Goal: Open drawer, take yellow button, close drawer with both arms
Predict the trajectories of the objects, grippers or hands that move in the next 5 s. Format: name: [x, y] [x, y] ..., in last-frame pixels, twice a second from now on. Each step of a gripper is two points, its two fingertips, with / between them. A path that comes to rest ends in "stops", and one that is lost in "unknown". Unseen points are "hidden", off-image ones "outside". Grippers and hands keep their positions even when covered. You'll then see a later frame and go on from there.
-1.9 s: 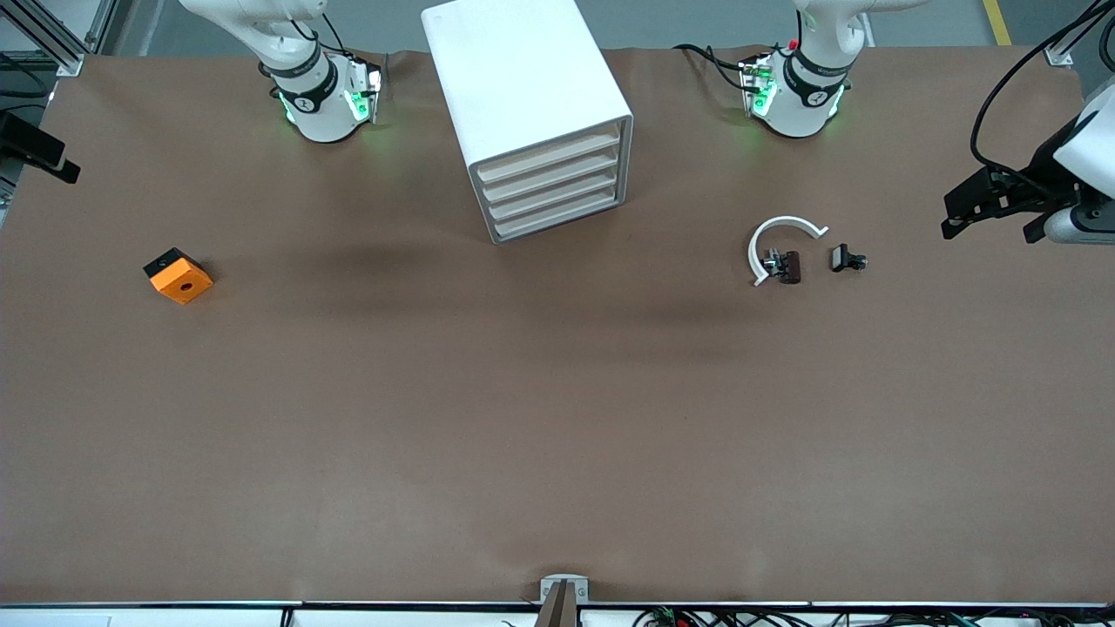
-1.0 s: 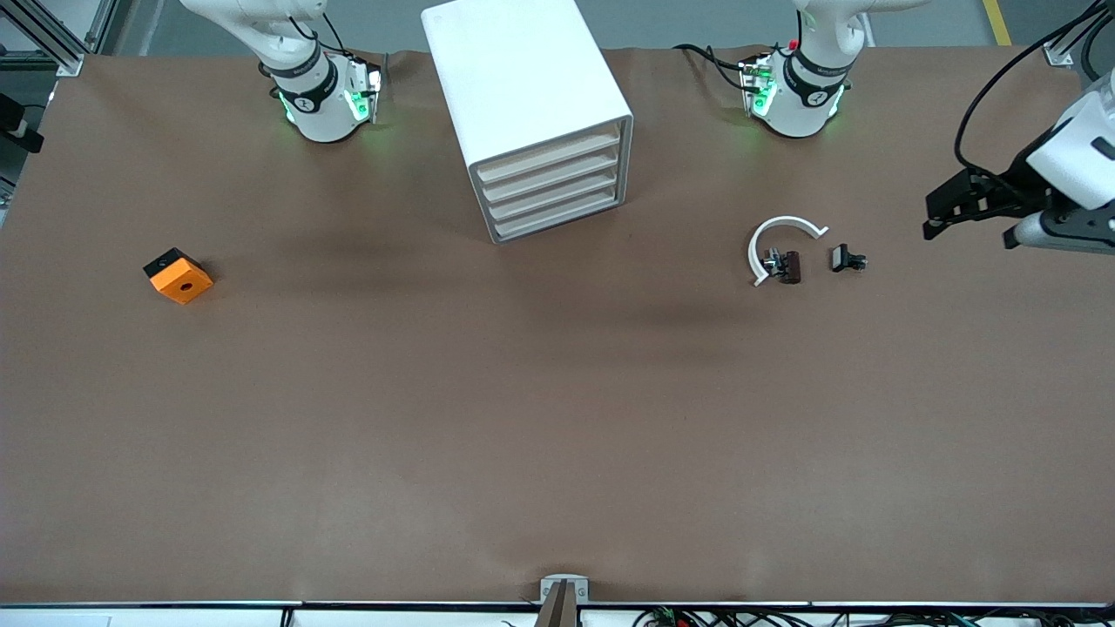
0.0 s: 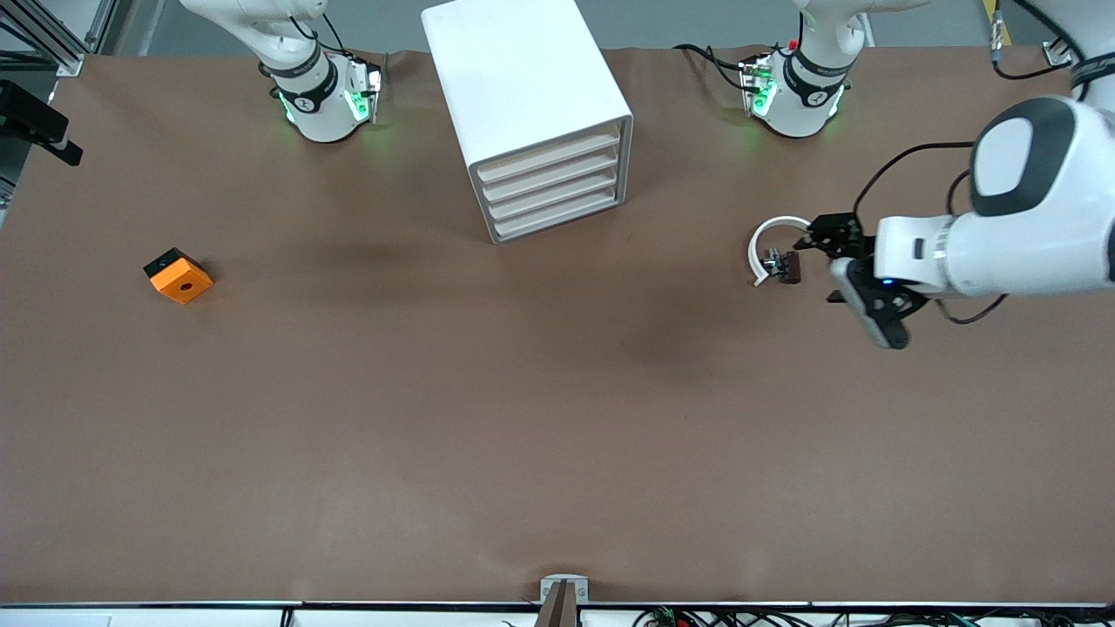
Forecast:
robot's left gripper: [796, 247]/[827, 295] [724, 235]/[739, 284] [675, 210]/[682, 255] [636, 180]/[639, 222] [616, 176]/[618, 202] [602, 170]/[604, 182] [599, 158]/[602, 175] [610, 148]/[613, 165] [609, 136]/[612, 155] [602, 131]/[605, 149] [595, 130]/[598, 145]
robot's right gripper: outside/[78, 160] [8, 175]/[85, 177] [26, 213]/[100, 215] [43, 238]/[113, 239] [49, 242]/[118, 244] [49, 239]/[117, 242] [49, 240]/[117, 243] [57, 246]/[123, 249] [86, 250]/[150, 261] [102, 249]/[165, 263] [115, 249]/[177, 265]

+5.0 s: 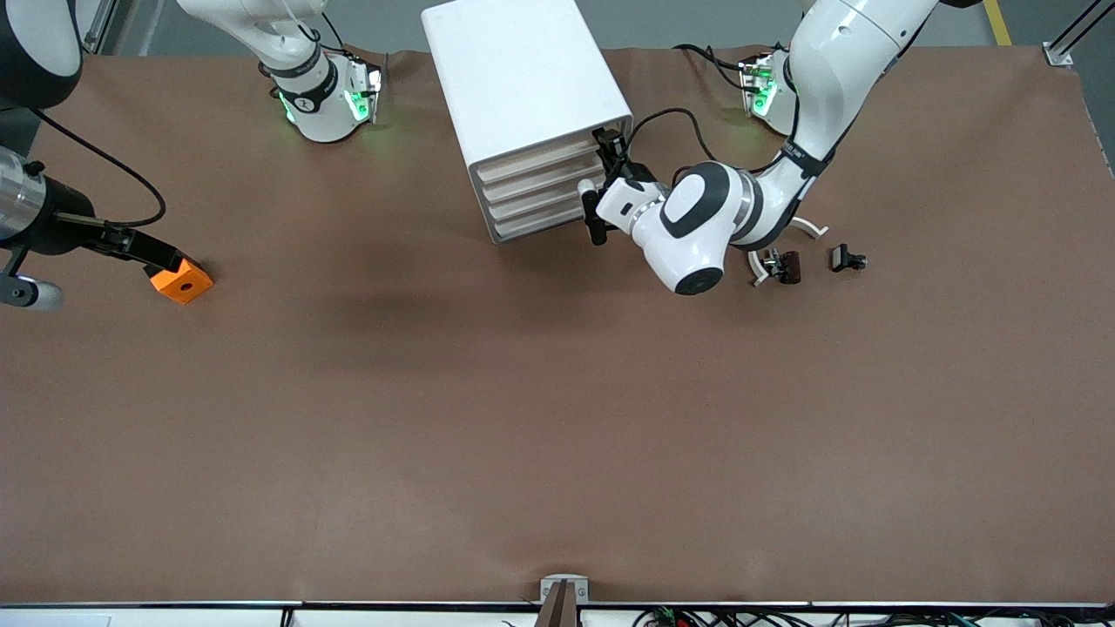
white drawer: [530, 91] [530, 91] [530, 91] [536, 116] [542, 141] [549, 164] [552, 172] [558, 184] stops
yellow button with black body: hidden hidden hidden [584, 148] [588, 162] [596, 185] [597, 193] [604, 204] stops
robot's left gripper: [595, 131]/[598, 145] [594, 132]/[595, 138] [593, 133]/[594, 139] [597, 153]/[598, 158] [603, 183]/[604, 188] [609, 207]/[609, 211] [609, 214]/[610, 219] [614, 234]/[615, 241] [616, 236]/[623, 266] [631, 253]/[641, 286] [645, 274]/[663, 303]
robot's right gripper: [113, 249]/[176, 265] [132, 247]/[192, 268] [174, 238]/[230, 268] [232, 227]/[284, 263] [290, 219]/[337, 258] [374, 200]/[414, 244] [448, 201]/[476, 250] [492, 199]/[512, 249] [524, 195]/[539, 245] [559, 194]/[572, 243] [575, 192]/[589, 240]

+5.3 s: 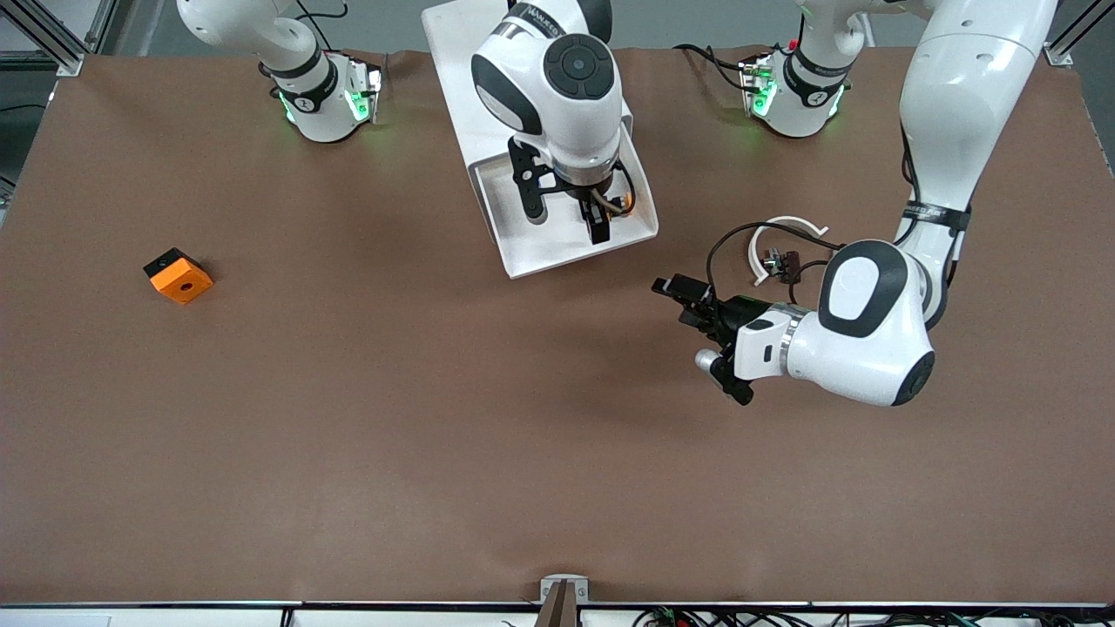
yellow button with black body: [608, 207] [608, 207] [608, 207] [608, 207] [610, 207] [611, 207] [571, 216] [500, 232] [429, 247] [316, 304] [226, 349]
robot's left gripper: [655, 287]/[681, 315] [677, 302]/[717, 326] [663, 322]/[715, 326] [665, 332]/[719, 325] [668, 333]/[722, 327] [668, 333]/[722, 327] [667, 333]/[722, 327] [668, 334]/[724, 328] [637, 330]/[690, 323] [586, 303]/[638, 294] [554, 285]/[604, 276]
robot's right gripper: [580, 186]/[595, 234] [587, 183]/[602, 230] [592, 189]/[607, 236] [591, 188]/[605, 235] [592, 194]/[604, 231] [595, 203]/[601, 224] [595, 202]/[602, 223] [526, 197]/[539, 219] [420, 245]/[440, 263] [293, 317]/[317, 328] [200, 364]/[225, 370]

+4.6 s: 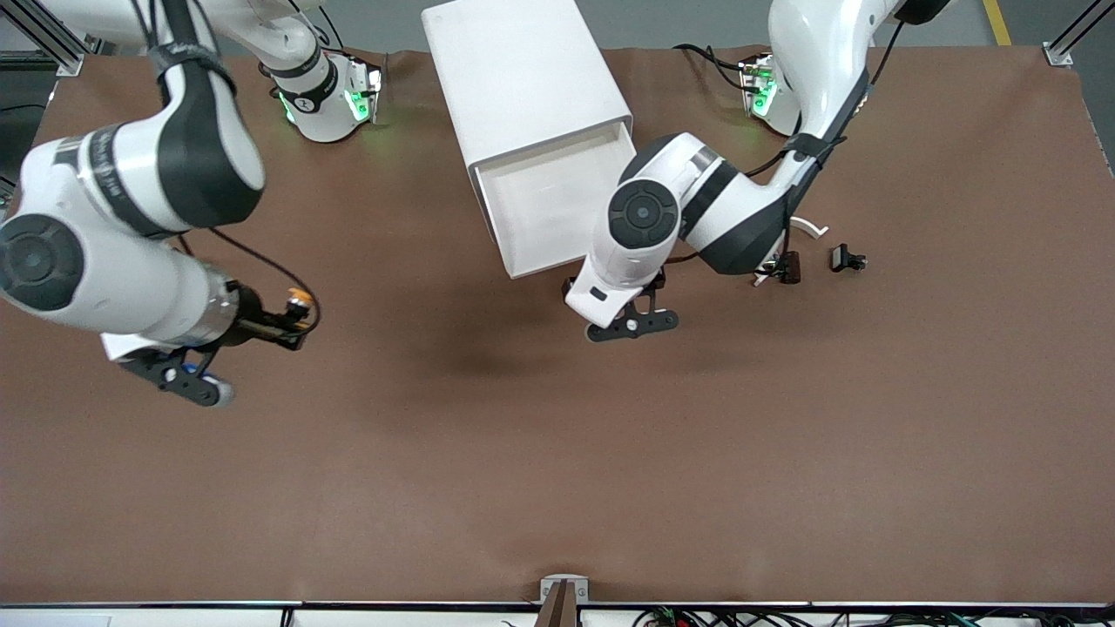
white drawer: [561, 188] [561, 188] [551, 156] [541, 126] [534, 104] stops
yellow button with black body: [296, 315] [213, 355] [178, 366] [184, 361] [191, 360] [200, 361] [206, 363] stops
robot's left gripper: [579, 299]/[632, 290] [549, 281]/[600, 273] [529, 263]/[579, 253] [499, 226]/[548, 216] [489, 209]/[538, 199] [479, 192]/[528, 182] [479, 191]/[527, 181] [483, 200]/[531, 189] [534, 269]/[586, 258] [685, 297]/[747, 290] [887, 288]/[955, 285]
robot's right gripper: [271, 327]/[295, 338] [192, 369]/[216, 375] [161, 378]/[183, 382] [170, 370]/[191, 373] [175, 367]/[195, 369] [189, 368]/[208, 370] [192, 371]/[212, 373] [177, 372]/[215, 375] [126, 350]/[177, 354] [73, 310]/[132, 314] [31, 260]/[98, 263]

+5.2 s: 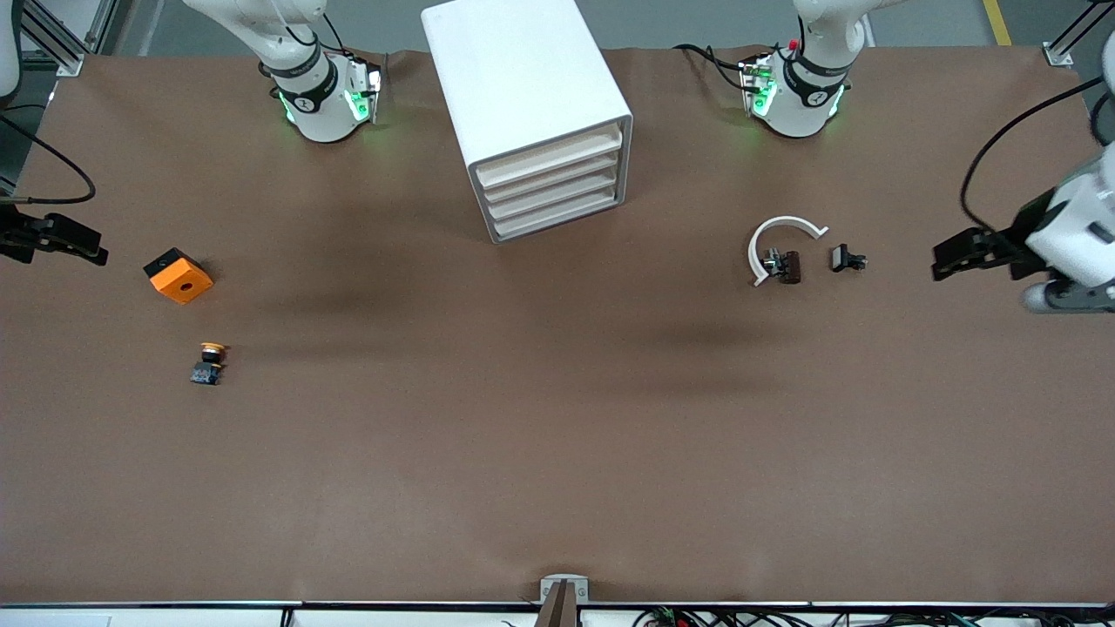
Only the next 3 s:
robot's left gripper: [941, 273]/[1013, 273] [1018, 236]/[1097, 238] [992, 236]/[1070, 240] [991, 236]/[1069, 240] [972, 233]/[1048, 236] stops
robot's right gripper: [34, 257]/[103, 259] [39, 259]/[108, 261] outside/[75, 225] [7, 206]/[83, 211] [0, 186]/[70, 192] outside/[70, 185] [16, 176]/[90, 184]

